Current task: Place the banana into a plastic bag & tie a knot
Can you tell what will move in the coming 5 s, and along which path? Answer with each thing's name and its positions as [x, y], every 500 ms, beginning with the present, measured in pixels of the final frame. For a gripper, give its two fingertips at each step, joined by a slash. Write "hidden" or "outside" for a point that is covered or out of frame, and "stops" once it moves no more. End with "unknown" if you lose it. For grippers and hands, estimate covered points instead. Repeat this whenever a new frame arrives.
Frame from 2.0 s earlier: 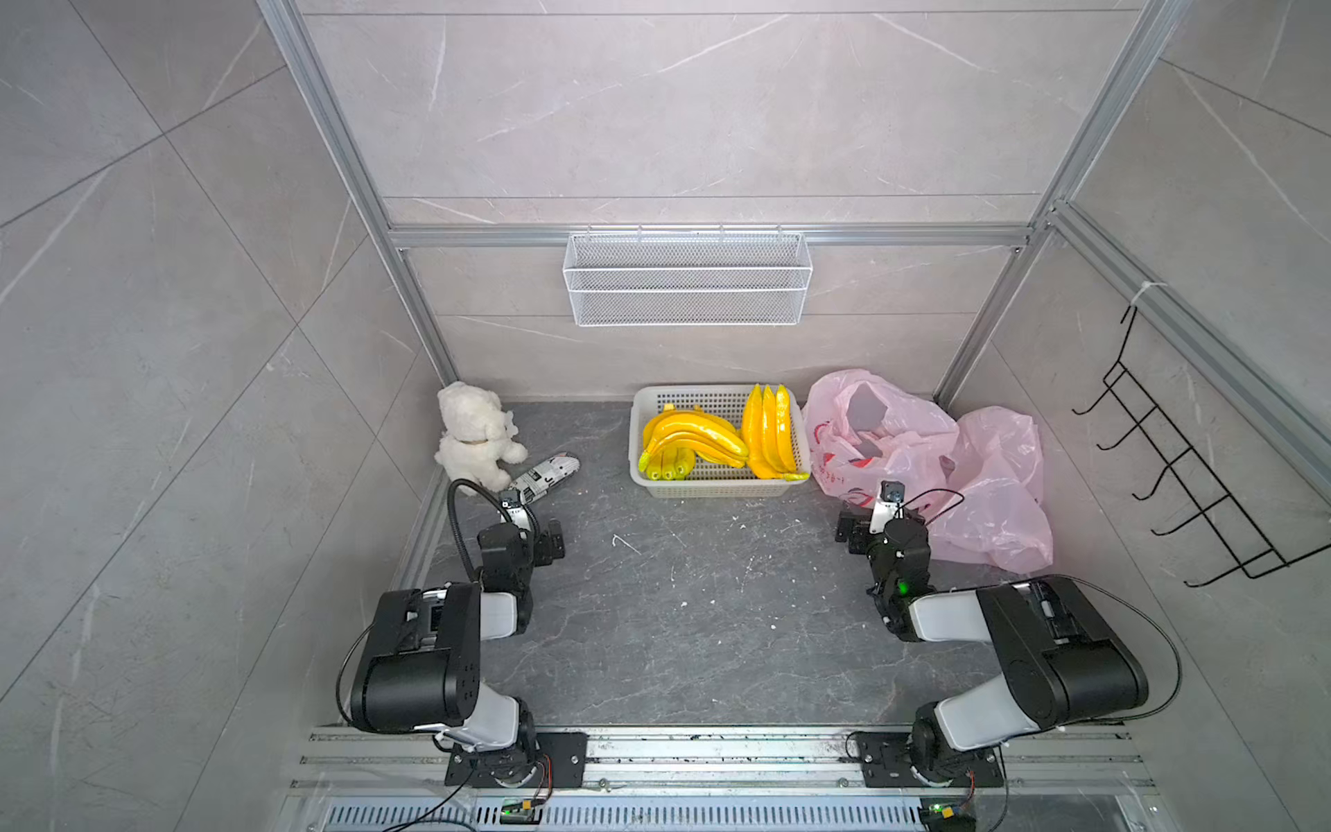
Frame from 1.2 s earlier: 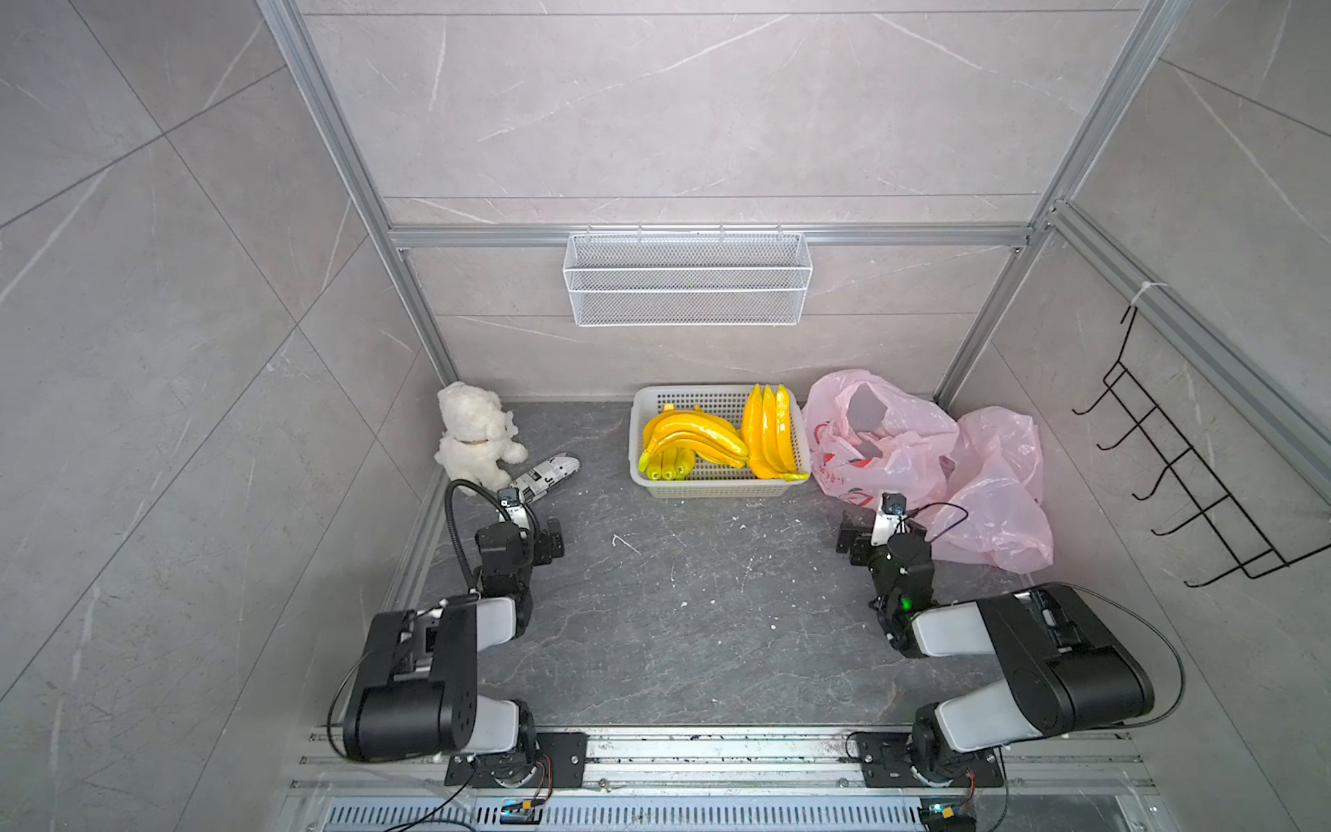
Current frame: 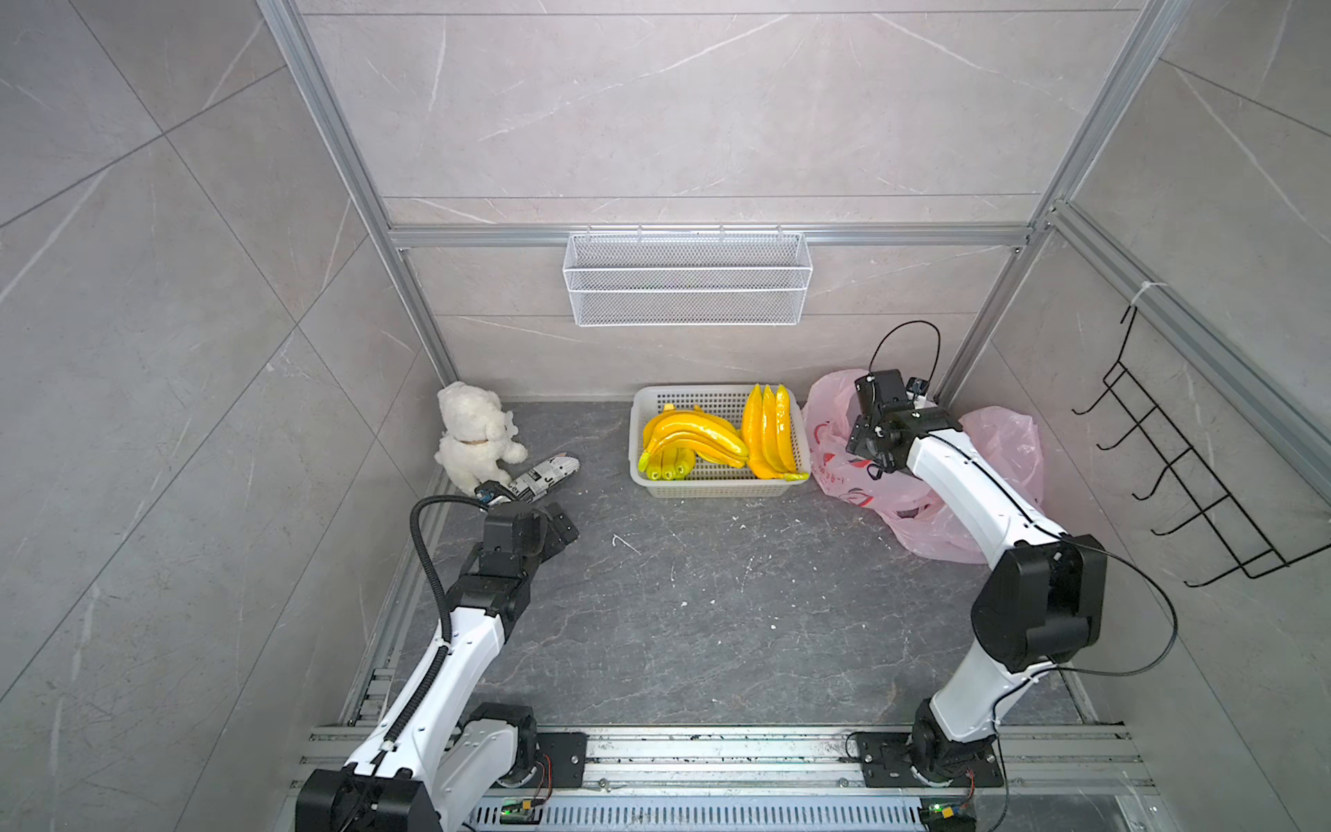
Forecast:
pink plastic bag with fruit print: [876, 443] [874, 443] [885, 459] [875, 483] [839, 503] [813, 518] [811, 520] [775, 532] [648, 549] [570, 585] [587, 585]
robot's left gripper: [517, 539]/[562, 512] [539, 525]/[586, 503] [603, 489]/[655, 480] [683, 457]/[742, 469] [688, 469]/[738, 505] [702, 468]/[748, 508] [716, 474]/[757, 516] [741, 475]/[742, 476] [657, 493]/[658, 494] [555, 533]/[556, 532] [593, 522]/[594, 522]
robot's right gripper: [870, 442]/[923, 460] [896, 467]/[903, 469] [942, 453]/[943, 453] [922, 461]/[923, 461] [896, 480]/[897, 480] [868, 492]/[868, 491] [855, 493]/[855, 492] [853, 487]/[854, 487] [725, 494]/[726, 493] [647, 487]/[685, 475] [703, 471]/[742, 449]

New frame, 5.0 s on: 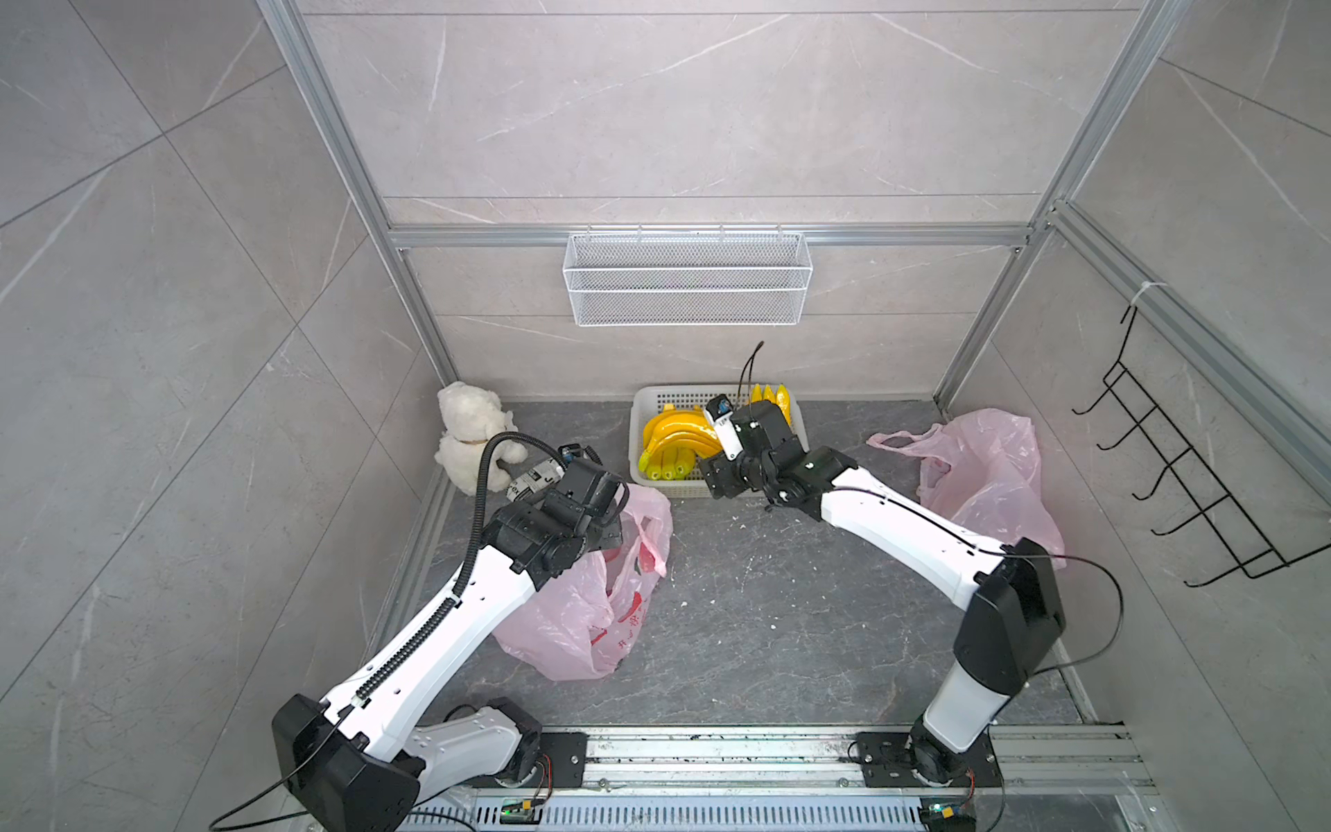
pink plastic bag with fruit print: [589, 584] [593, 580] [590, 582] [586, 584] [581, 584] [575, 583] [579, 582] [592, 571] [581, 543] [584, 519] [618, 505]
large orange-yellow banana bunch: [695, 437] [695, 437] [693, 438] [691, 439] [681, 501] [672, 564] [654, 596] [648, 569] [636, 560] [632, 554] [640, 539]
robot's left gripper: [594, 521]/[595, 521] [588, 520]/[589, 520] [578, 522]/[579, 522] [576, 524]/[577, 523] [557, 521]/[558, 520] [565, 519]/[566, 518] [575, 522]/[576, 521] [597, 531]/[598, 530] [613, 541]/[614, 541] [604, 550]/[605, 550] [625, 557]/[625, 557]
robot's right gripper: [702, 468]/[740, 445] [691, 448]/[722, 421] [695, 447]/[715, 426] [702, 446]/[713, 434] [716, 460]/[729, 448] [701, 575]/[715, 560] [681, 618]/[695, 603] [655, 562]/[673, 554] [623, 570]/[642, 569] [631, 544]/[647, 545] [639, 533]/[654, 537]

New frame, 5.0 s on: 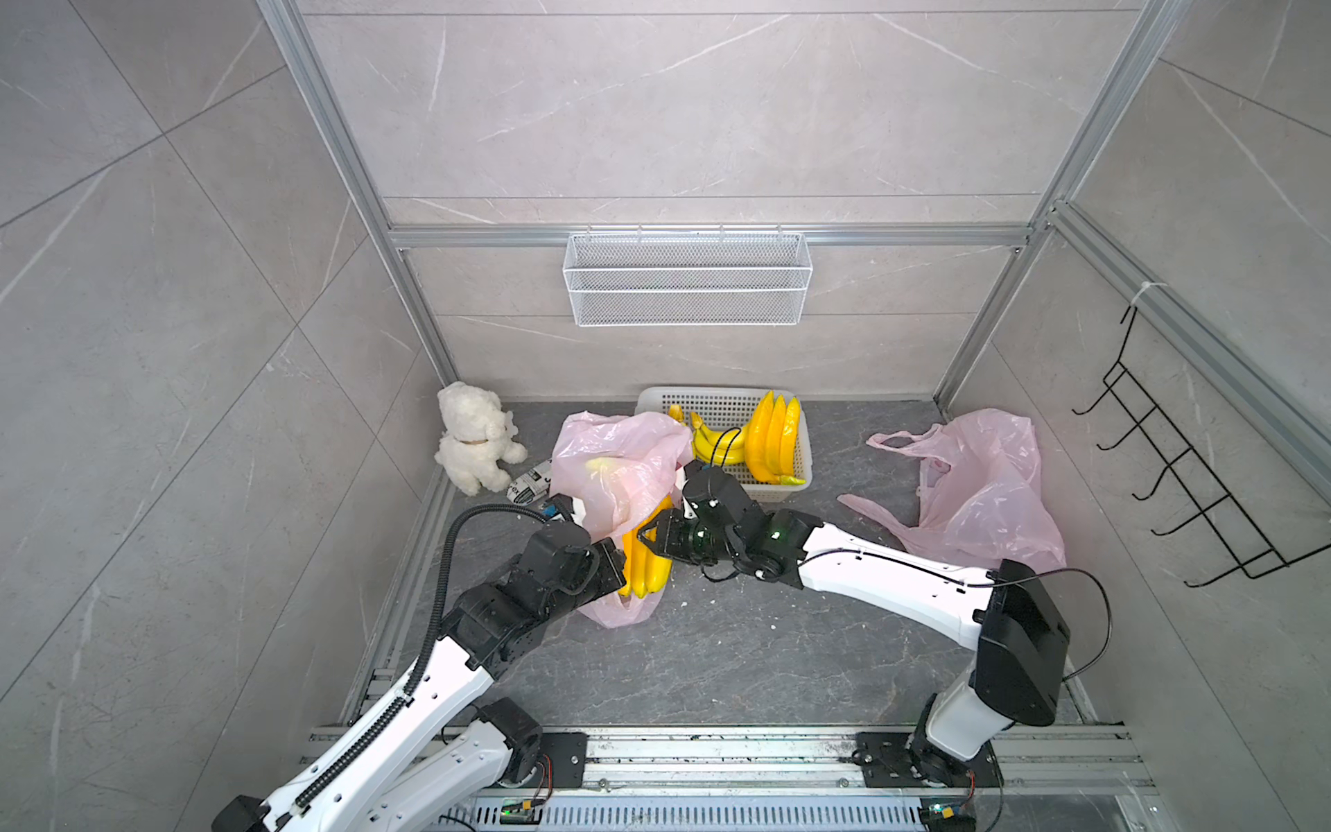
pink plastic bag with fruit print: [618, 505] [622, 505] [628, 553] [628, 586] [623, 574] [619, 569] stops
large orange-yellow banana bunch: [641, 541] [624, 508] [620, 535] [623, 564] [626, 553] [625, 551] [622, 555] stops
large orange-yellow banana bunch: [774, 439] [774, 439] [774, 439] [774, 439] [774, 439] [774, 439] [774, 438] [774, 436] [770, 439] [710, 519] [652, 597]
robot's left gripper: [624, 557]/[624, 557] [629, 561]/[630, 561] [608, 531]/[609, 531] [589, 529]/[590, 529] [608, 467]/[609, 466] [613, 525]/[614, 525] [610, 535]/[611, 535] [609, 536]/[610, 536] [609, 536]/[610, 536] [609, 537]/[610, 537] [603, 551]/[603, 551]
robot's right gripper: [640, 534]/[655, 539] [618, 507]/[631, 513] [599, 533]/[634, 538] [658, 538]/[706, 533] [722, 453]/[777, 447] [719, 447]/[767, 436] [738, 454]/[779, 441] [757, 459]/[775, 452] [763, 453]/[779, 448] [703, 518]/[721, 509] [651, 641]/[663, 625]

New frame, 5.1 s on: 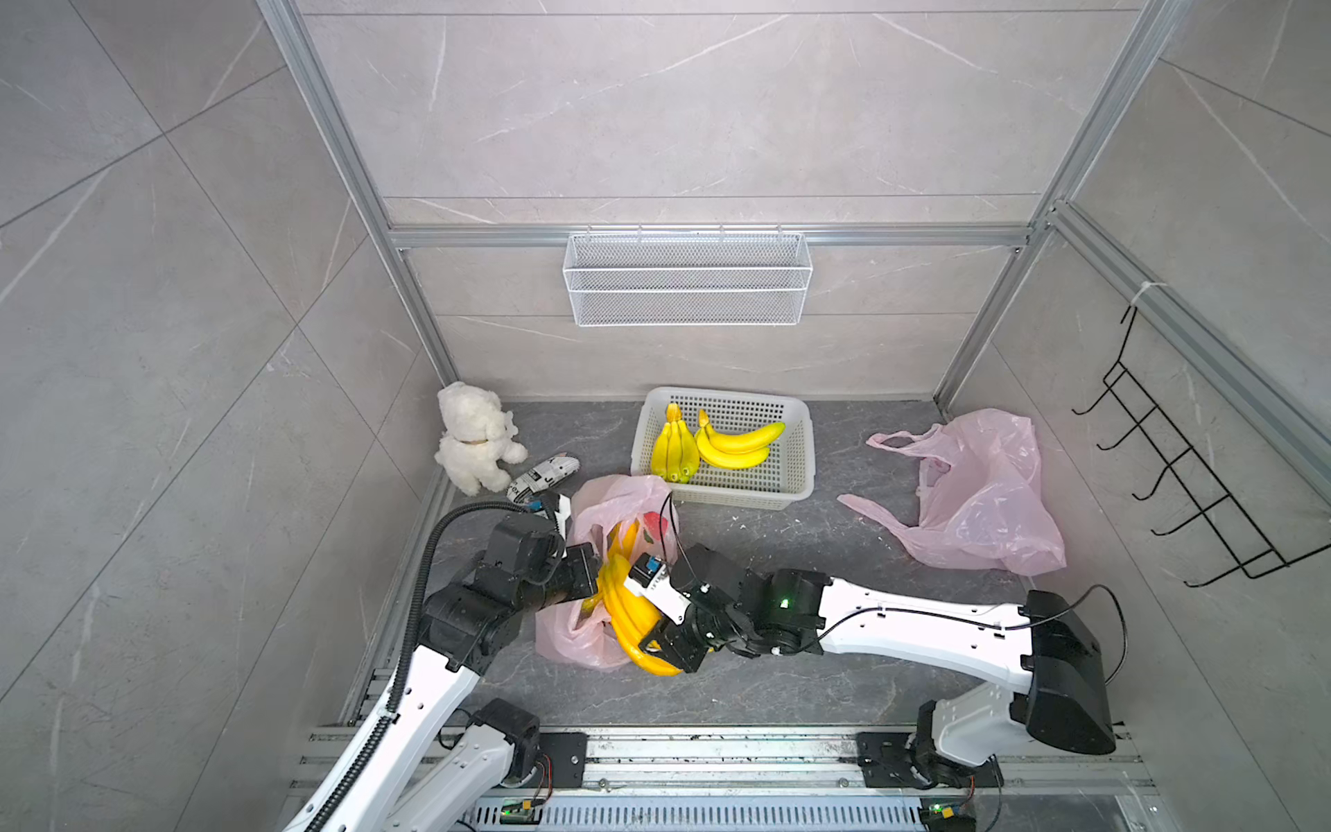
large orange-yellow banana bunch: [616, 564] [612, 574] [616, 577] [620, 578] [619, 578] [598, 580] [594, 580] [593, 580] [593, 580] [593, 580] [616, 565]
large orange-yellow banana bunch: [636, 618] [638, 587] [631, 557] [625, 539] [619, 543] [596, 556] [595, 557] [598, 557] [601, 557] [603, 557] [639, 567]
robot's left gripper: [600, 562]/[600, 562] [599, 568]/[600, 567] [605, 568]/[606, 568] [620, 557]/[621, 556] [609, 557]/[610, 557] [576, 559]/[576, 559] [571, 567]/[572, 567] [571, 567]/[572, 567] [569, 567]/[570, 566] [570, 567]/[570, 567] [589, 547]/[589, 547]
robot's right gripper: [642, 648]/[653, 631] [612, 614]/[624, 600] [612, 555]/[626, 551] [597, 520]/[610, 524] [585, 518]/[618, 524] [595, 547]/[634, 541] [612, 533]/[654, 507] [598, 571]/[627, 538] [612, 534]/[650, 513] [632, 545]/[642, 540] [688, 565]/[689, 565]

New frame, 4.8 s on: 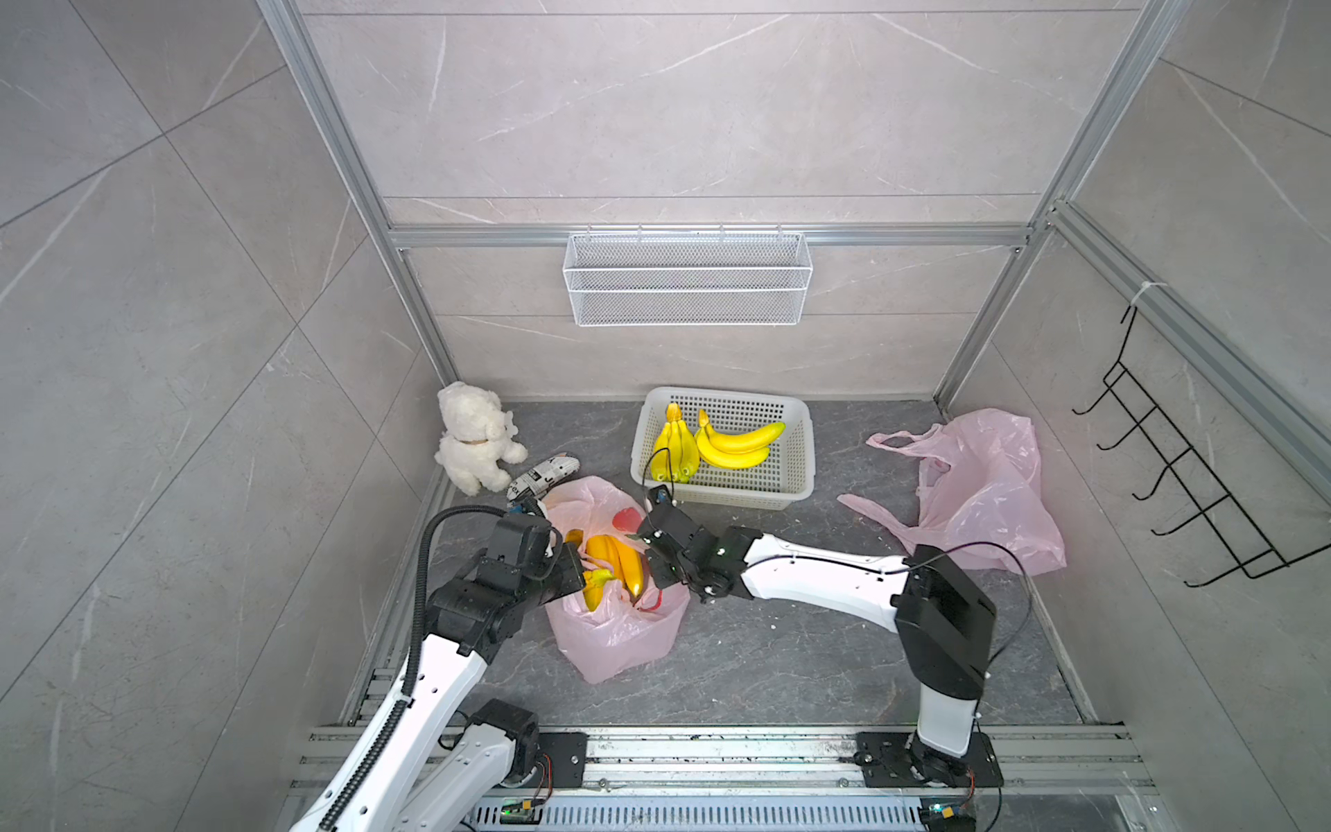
pink plastic bag with fruit print: [613, 580] [651, 568] [664, 567] [662, 573] [661, 574] [664, 577] stops
large orange-yellow banana bunch: [595, 578] [647, 544] [666, 535] [664, 545] [663, 547] [666, 554] [669, 563] stops
large orange-yellow banana bunch: [618, 564] [671, 573] [688, 578] [683, 583] [682, 584] [688, 586] [695, 587] [701, 589] stops
robot's left gripper: [575, 564]/[575, 564] [630, 501]/[631, 501] [654, 505]/[655, 505] [653, 509]/[654, 509] [653, 509]/[654, 509] [620, 511]/[638, 511] [628, 555]/[656, 565] [618, 565]/[646, 577] [647, 572]/[656, 575] stops
robot's right gripper: [663, 550]/[664, 550] [703, 602]/[703, 602] [700, 584]/[737, 563] [656, 629]/[677, 588] [658, 623]/[669, 601] [651, 580]/[651, 580] [647, 547]/[648, 546] [654, 544]/[655, 543] [651, 544]/[652, 543] [688, 575]/[707, 550] [692, 563]/[713, 534]

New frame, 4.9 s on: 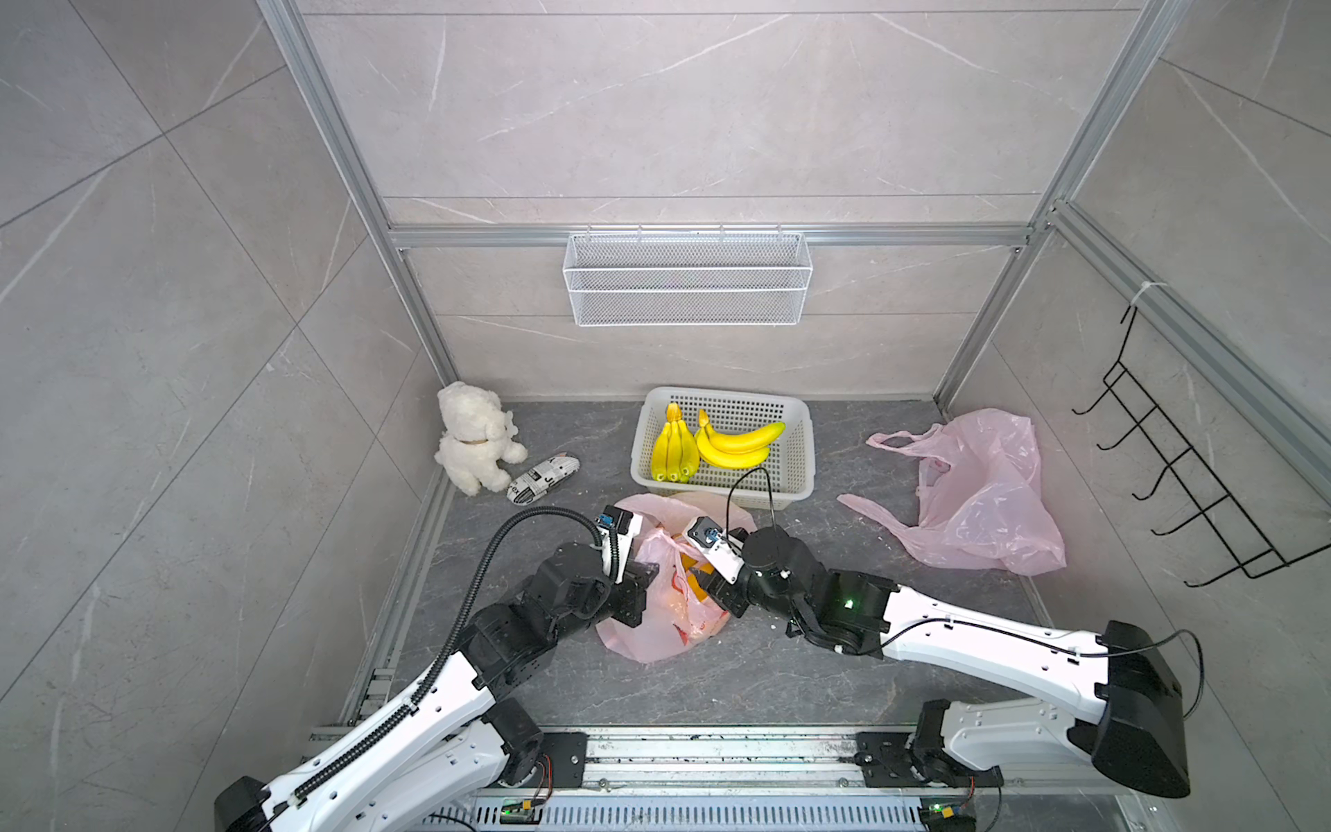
pink plastic bag with fruit print: [672, 574] [673, 573] [670, 568] [666, 557] [680, 535] [666, 541] stops
large orange-yellow banana bunch: [678, 564] [681, 561] [680, 557] [677, 550] [701, 522] [677, 536] [670, 539] stops
robot's left gripper: [656, 568]/[657, 569] [657, 568]/[658, 569] [647, 565]/[647, 565] [646, 515]/[647, 515] [595, 523]/[619, 525] [598, 497]/[633, 507] [648, 477]/[655, 480] [652, 476]/[653, 476] [652, 477]/[653, 477] [650, 477]/[651, 477] [651, 495]/[651, 495]
robot's right gripper: [691, 568]/[712, 539] [698, 544]/[709, 529] [717, 534]/[718, 533] [713, 523]/[713, 522] [678, 449]/[679, 448] [670, 464]/[671, 463] [660, 478]/[661, 477] [671, 514]/[685, 500] [674, 499]/[688, 485] [680, 511]/[690, 500] [691, 486]/[691, 485]

